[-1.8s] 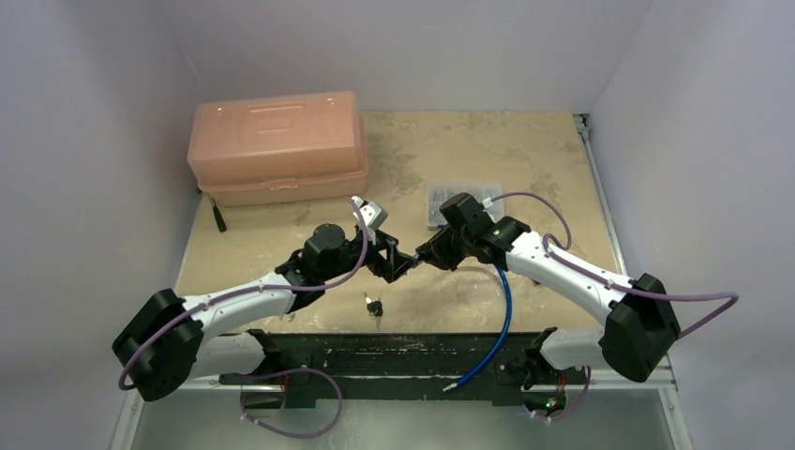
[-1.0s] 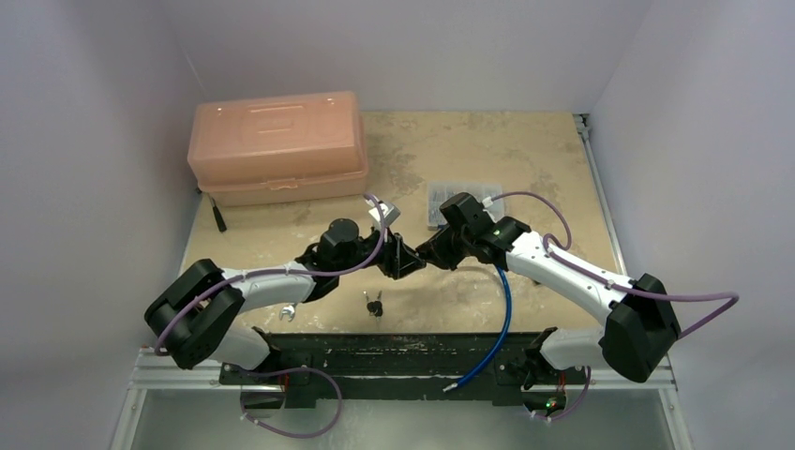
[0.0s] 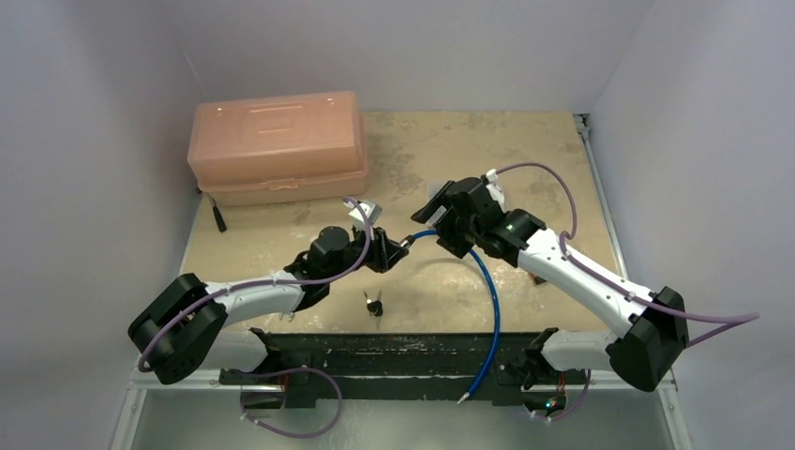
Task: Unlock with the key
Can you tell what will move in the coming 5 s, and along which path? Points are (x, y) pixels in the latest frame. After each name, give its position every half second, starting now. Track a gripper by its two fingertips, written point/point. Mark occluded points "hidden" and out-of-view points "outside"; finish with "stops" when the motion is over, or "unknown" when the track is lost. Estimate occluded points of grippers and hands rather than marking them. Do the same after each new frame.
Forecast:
blue cable lock: (491, 282) (473, 265) (455, 249) (451, 247) (447, 242) (446, 236) (451, 207) (463, 173) (476, 160) (492, 163) (495, 164)
robot's left gripper: (401, 246)/(406, 249) (375, 238)/(381, 239) (355, 241)/(361, 241) (350, 244)/(357, 244) (348, 248)/(355, 248) (356, 244)/(362, 245) (370, 238)/(376, 240) (375, 222)/(380, 224) (399, 207)/(406, 209) (414, 200)/(420, 201) (420, 193)/(426, 194)
robot's right gripper: (415, 217)/(438, 240) (432, 238)/(464, 253) (450, 273)/(480, 281) (458, 291)/(481, 296) (462, 290)/(463, 290) (470, 273)/(470, 273) (479, 259)/(480, 259) (484, 238)/(484, 238) (509, 216)/(509, 216) (525, 206)/(525, 206) (527, 201)/(527, 201)

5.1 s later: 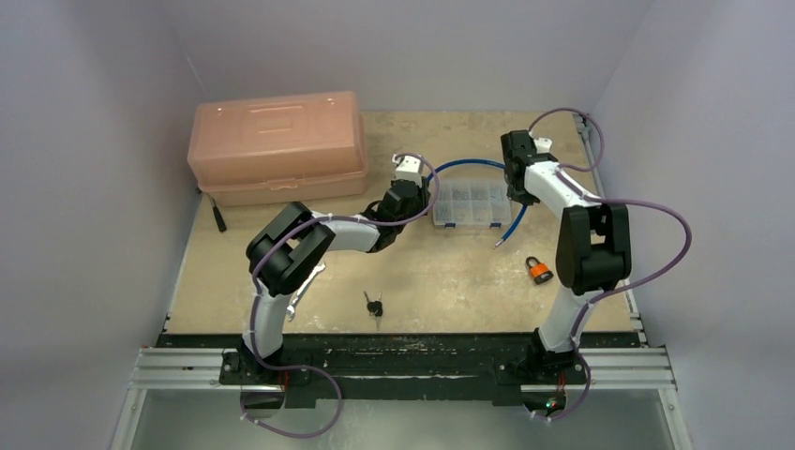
orange padlock: (538, 270) (538, 270) (538, 270) (538, 270) (538, 270) (538, 270) (541, 269) (523, 265) (466, 255) (422, 253) (412, 255)
robot's left gripper: (420, 192)/(427, 193) (418, 198)/(424, 199) (400, 197)/(427, 201) (386, 187)/(416, 191) (343, 185)/(380, 198) (332, 204)/(367, 220) (334, 204)/(368, 221) (333, 203)/(366, 220) (330, 202)/(363, 217) stops
robot's right gripper: (528, 202)/(528, 202) (521, 208)/(532, 211) (515, 200)/(547, 213) (525, 231)/(554, 253) (540, 260)/(561, 286) (534, 263)/(552, 286) (541, 269)/(550, 281) (537, 260)/(545, 275) (458, 248)/(469, 261) (422, 248)/(431, 261) (404, 242)/(422, 267)

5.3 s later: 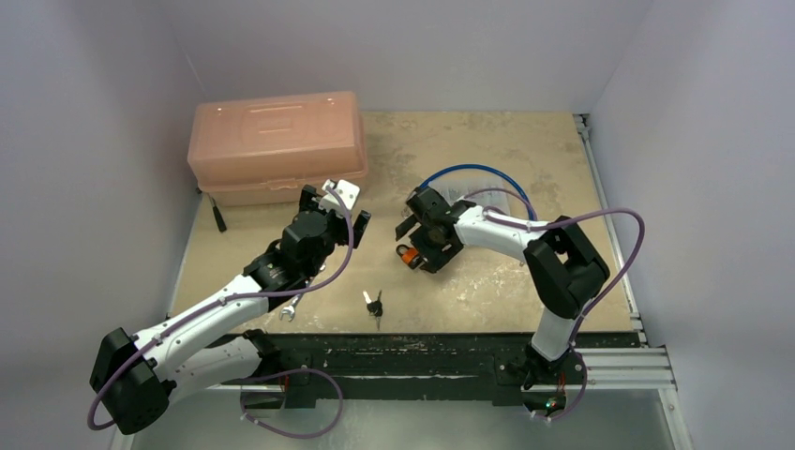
robot's left gripper: (325, 199)/(359, 214) (325, 199)/(358, 214) (326, 199)/(359, 215) (326, 199)/(359, 215) (326, 200)/(359, 215) (326, 199)/(358, 215) (314, 199)/(348, 212) (287, 195)/(326, 200) (287, 195)/(325, 200) (285, 195)/(324, 200) (297, 194)/(333, 203)
robot's right gripper: (400, 239)/(421, 266) (393, 231)/(426, 234) (393, 261)/(420, 243) (402, 261)/(418, 251) (399, 258)/(425, 251) (401, 242)/(435, 238) (388, 262)/(422, 257) (360, 315)/(387, 309) (369, 319)/(386, 315) (376, 314)/(377, 314) (383, 313)/(383, 313)

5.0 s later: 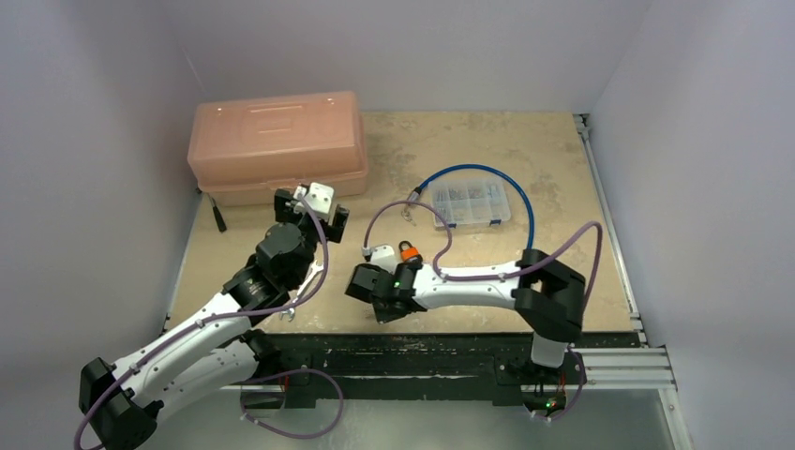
black-headed keys: hidden (399, 290) (419, 271) (413, 269) (412, 269) (410, 267) (407, 265) (403, 263) (400, 256) (404, 250) (408, 254)
robot's left gripper: (301, 194)/(337, 204) (352, 208)/(376, 233) (396, 243)/(407, 271) (410, 253)/(417, 283) (408, 251)/(414, 274) (413, 263)/(413, 264) (406, 265)/(406, 267) (399, 258)/(400, 260) (397, 249)/(398, 251) (400, 245)/(401, 247) (407, 250)/(408, 252)
robot's right gripper: (386, 313)/(386, 313) (407, 292)/(407, 292) (423, 271)/(423, 271) (420, 271)/(420, 271) (419, 273)/(419, 273) (417, 270)/(417, 270) (412, 272)/(412, 272) (410, 283)/(422, 278) (409, 272)/(435, 263) (423, 256)/(447, 280) (413, 245)/(439, 238)

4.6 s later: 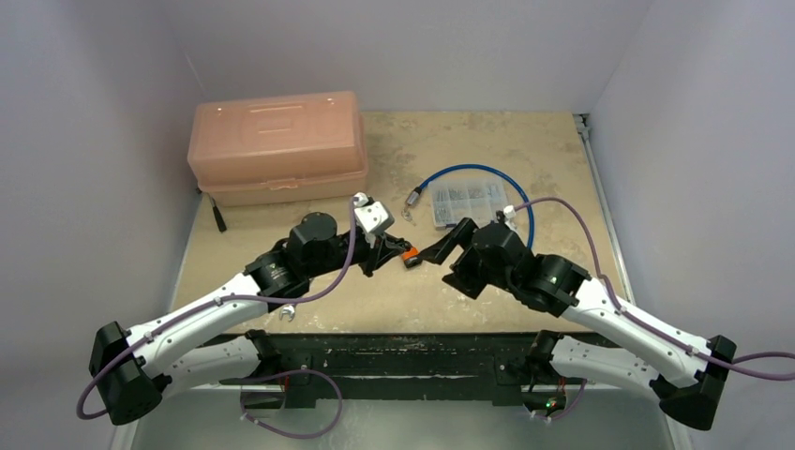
black-headed keys: (405, 249) (409, 256) (410, 266) (409, 266) (409, 268) (409, 270) (410, 261) (411, 247) (416, 238) stops
robot's left gripper: (401, 246)/(403, 247) (408, 250)/(409, 252) (411, 262)/(411, 264) (409, 264)/(409, 266) (409, 264)/(410, 266) (410, 262)/(411, 264) (416, 223)/(433, 254) (386, 207)/(402, 233) (394, 233)/(404, 246) (408, 233)/(413, 241) (410, 237)/(414, 244)
robot's right gripper: (421, 253)/(442, 277) (413, 250)/(437, 235) (409, 271)/(422, 252) (407, 273)/(415, 259) (409, 268)/(411, 264) (410, 270)/(410, 270) (408, 287)/(408, 287) (407, 263)/(407, 263) (423, 238)/(423, 238) stops

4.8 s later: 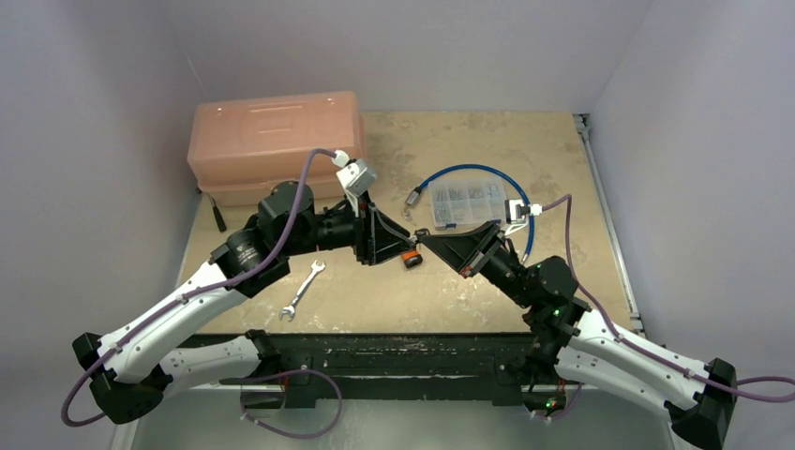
black-headed keys: (420, 236) (421, 234) (409, 254) (393, 280) (385, 294) (389, 300) (393, 301) (396, 303) (396, 306) (392, 297) (396, 291)
robot's left gripper: (409, 235)/(414, 243) (414, 240)/(414, 240) (404, 256)/(404, 256) (384, 292)/(384, 292) (379, 293)/(379, 293) (382, 301)/(382, 301) (384, 303)/(384, 303) (384, 303)/(384, 303) (383, 301)/(383, 301) (382, 295)/(382, 295) (388, 286)/(388, 286)
robot's right gripper: (424, 238)/(424, 238) (424, 237)/(424, 237) (431, 216)/(447, 225) (406, 238)/(432, 236) (379, 276)/(400, 277) (377, 293)/(395, 296) (383, 301)/(388, 302) (387, 300)/(387, 300) (390, 284)/(390, 284) (400, 270)/(423, 270) (422, 253)/(450, 246)

